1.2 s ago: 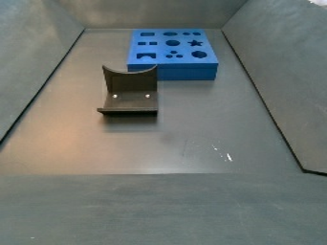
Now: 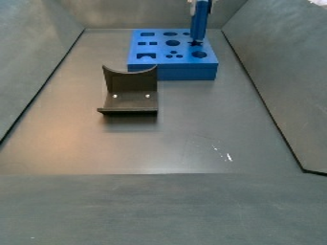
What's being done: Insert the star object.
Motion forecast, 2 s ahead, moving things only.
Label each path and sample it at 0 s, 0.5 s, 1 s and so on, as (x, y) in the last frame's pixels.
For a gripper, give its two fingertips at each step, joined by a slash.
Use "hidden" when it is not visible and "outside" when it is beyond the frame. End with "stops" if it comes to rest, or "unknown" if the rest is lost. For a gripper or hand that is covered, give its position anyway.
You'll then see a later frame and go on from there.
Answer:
blue star peg: (200, 20) (199, 24) (198, 29) (198, 36) (198, 40)
robot gripper: (193, 14)/(209, 13) (192, 18)/(208, 17) (192, 24)/(208, 22) (192, 31)/(207, 28) (192, 35)/(207, 32)

